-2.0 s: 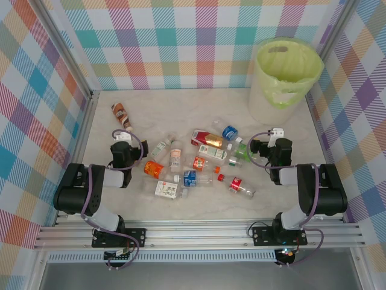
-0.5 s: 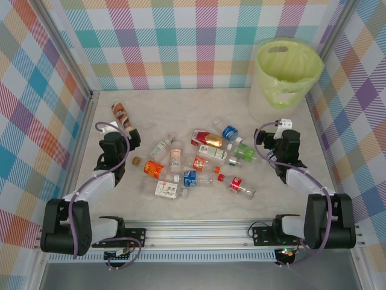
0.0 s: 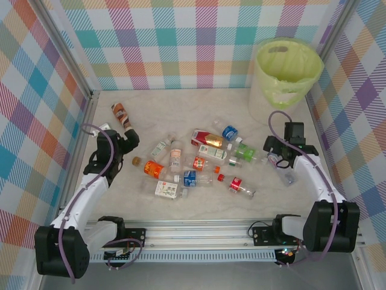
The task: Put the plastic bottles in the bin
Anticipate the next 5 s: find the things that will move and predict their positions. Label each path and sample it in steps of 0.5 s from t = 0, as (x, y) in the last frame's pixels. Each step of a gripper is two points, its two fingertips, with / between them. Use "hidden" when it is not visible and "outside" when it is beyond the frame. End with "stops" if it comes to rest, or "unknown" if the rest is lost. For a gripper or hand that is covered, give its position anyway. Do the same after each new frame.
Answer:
clear bottle with purple label: (282, 169) (282, 169) (282, 172) (288, 159) (277, 103) (283, 57) (290, 61) (283, 72) hidden hidden hidden
robot's left gripper: (112, 145)/(131, 134) (115, 145)/(133, 133) (116, 145)/(133, 133) (118, 146)/(134, 133) (118, 148)/(132, 133) (118, 152)/(132, 136) (117, 151)/(131, 136) (116, 156)/(130, 141) (118, 155)/(133, 140) (121, 142)/(137, 128) (121, 133)/(137, 122)
robot's right gripper: (271, 144)/(292, 152) (269, 154)/(288, 161) (272, 157)/(285, 162) (283, 144)/(294, 149) (272, 88)/(281, 90) (282, 37)/(291, 41) (285, 36)/(296, 40) (276, 63)/(288, 68) (278, 60)/(298, 67) (267, 94)/(287, 98) (256, 116)/(271, 119)

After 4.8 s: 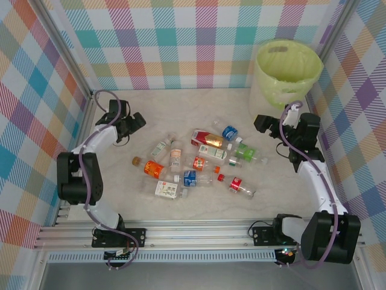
brown coffee bottle: hidden hidden hidden hidden (163, 105) (199, 109) (221, 118) (225, 120) (227, 119) (233, 106) (250, 72)
robot's left gripper: (122, 134)/(139, 122) (122, 133)/(136, 125) (126, 130)/(132, 127) (129, 130)/(135, 127) (166, 123)/(171, 122) (198, 128)/(201, 129) (218, 138)/(221, 139) (221, 139)/(223, 141) (219, 138)/(224, 142) (194, 133)/(209, 141) (132, 142)/(153, 134)
robot's right gripper: (256, 116)/(271, 120) (258, 115)/(274, 118) (260, 115)/(277, 117) (260, 117)/(276, 121) (250, 120)/(263, 125) (230, 115)/(239, 120) (220, 110)/(228, 113) (221, 112)/(226, 113) (220, 112)/(225, 113) (224, 101)/(231, 100) (244, 63)/(254, 61)

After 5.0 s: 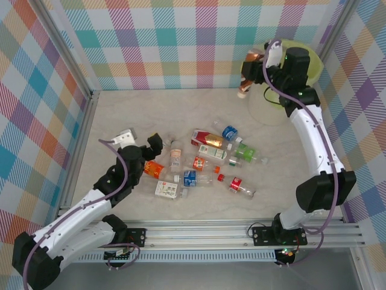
brown coffee bottle: (250, 72) (277, 46) (286, 60) hidden hidden hidden hidden hidden hidden hidden hidden
square clear bottle with white label: (164, 189) (164, 189) (164, 189) (164, 189) (164, 189) (164, 189) (164, 189) (164, 189) (161, 191) (162, 184) (169, 168)
robot's left gripper: (133, 141)/(154, 134) (125, 148)/(145, 138) (126, 149)/(145, 138) (126, 155)/(144, 142) (127, 158)/(143, 145) (126, 171)/(142, 155) (134, 188)/(149, 170) (143, 195)/(151, 178) (145, 192)/(150, 179) (142, 189)/(148, 176) (152, 158)/(160, 148)
robot's right gripper: (243, 63)/(253, 62) (274, 34)/(286, 35) (284, 50)/(294, 53) (273, 65)/(286, 69) (272, 61)/(290, 66) (266, 79)/(284, 84) (246, 108)/(261, 105) (242, 111)/(257, 107) (234, 114)/(248, 109) (230, 114)/(245, 109) (224, 118)/(236, 115)

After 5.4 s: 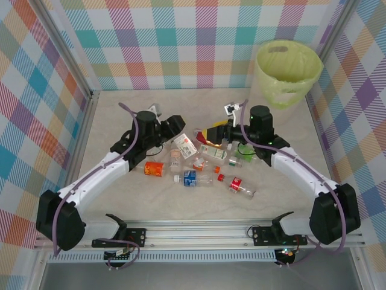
square clear bottle with white label: (184, 144) (192, 137) (192, 136) (194, 137) (205, 119) (225, 90) (254, 55) (279, 45) hidden hidden hidden
robot's left gripper: (173, 127)/(182, 121) (185, 118)/(194, 114) (186, 117)/(196, 113) (183, 118)/(197, 110) (147, 122)/(162, 109) (135, 145)/(148, 129) (135, 149)/(146, 132) (137, 152)/(149, 135) (139, 164)/(151, 148) (142, 169)/(156, 154) (142, 170)/(157, 156)
robot's right gripper: (203, 131)/(213, 126) (190, 136)/(199, 131) (192, 136)/(197, 133) (193, 138)/(197, 135) (199, 131)/(205, 128) (219, 87)/(226, 86) (251, 52)/(260, 52) (273, 44)/(284, 47) (266, 62)/(280, 62) (262, 62)/(279, 65) (259, 60)/(276, 64)

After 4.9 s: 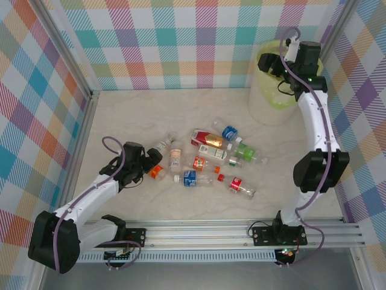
orange-label bottle with gold cap: (151, 168) (151, 168) (151, 168) hidden hidden hidden (177, 137) (194, 135) (214, 134) (217, 136) (218, 137)
robot's left gripper: (142, 170)/(157, 157) (145, 171)/(162, 159) (147, 175)/(163, 163) (151, 177)/(164, 168) (150, 176)/(160, 170) (141, 158)/(153, 154) (167, 147)/(176, 145) (194, 143)/(202, 144) (214, 144)/(220, 148) (215, 145)/(221, 149) (213, 143)/(223, 150)
robot's right gripper: (262, 59)/(279, 63) (241, 87)/(255, 89) (238, 100)/(251, 103) (236, 100)/(249, 102) (233, 100)/(247, 102) (239, 102)/(256, 104) (237, 106)/(252, 107) (225, 114)/(235, 119) (213, 114)/(222, 119) (214, 117)/(218, 119) (215, 117)/(219, 119)

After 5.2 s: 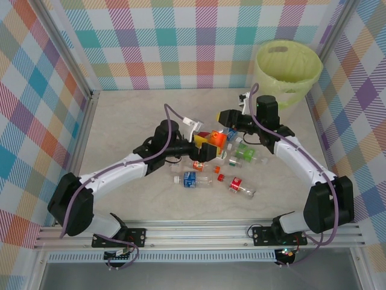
orange-label bottle with gold cap: (218, 137) (222, 125) (241, 95) (262, 69) (281, 61) hidden hidden hidden hidden hidden hidden
robot's left gripper: (207, 141)/(219, 149) (168, 135)/(187, 135) (152, 142)/(171, 136) (149, 145)/(168, 138) (148, 148)/(166, 140) (145, 150)/(163, 141) (145, 151)/(162, 142) (146, 153)/(162, 143) (147, 156)/(163, 145) (145, 154)/(161, 143) (146, 152)/(162, 141)
robot's right gripper: (216, 117)/(221, 119) (221, 102)/(227, 102) (236, 72)/(243, 73) (275, 45)/(282, 48) (294, 36)/(303, 40) (286, 47)/(297, 46) (282, 48)/(300, 43) (265, 59)/(287, 54) (249, 116)/(270, 106) (244, 173)/(258, 158) (238, 193)/(250, 176)

